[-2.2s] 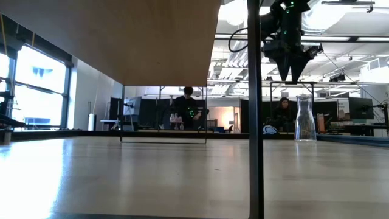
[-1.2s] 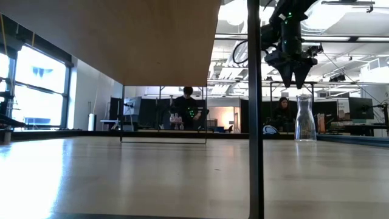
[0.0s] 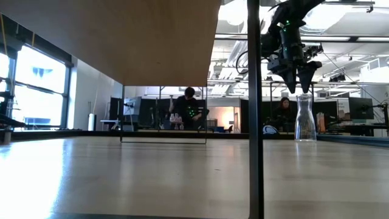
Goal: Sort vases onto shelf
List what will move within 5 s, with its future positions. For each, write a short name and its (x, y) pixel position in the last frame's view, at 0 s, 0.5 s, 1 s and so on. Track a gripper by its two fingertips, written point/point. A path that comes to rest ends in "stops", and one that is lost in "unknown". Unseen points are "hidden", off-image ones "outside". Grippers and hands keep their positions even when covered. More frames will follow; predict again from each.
clear glass vase: (305, 118) (305, 118) (306, 118) (316, 117) (317, 116) (318, 114) hidden hidden hidden hidden hidden
robot's right gripper: (293, 94)/(304, 94) (290, 95)/(302, 95) (295, 101)/(307, 100) (305, 113)/(315, 112) (306, 110)/(307, 110) (313, 102)/(313, 102) (303, 57)/(303, 58) outside outside outside outside

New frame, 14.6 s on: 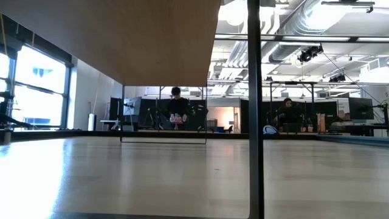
robot's right gripper: outside outside outside outside outside outside outside/(339, 0) outside outside/(284, 5) outside outside

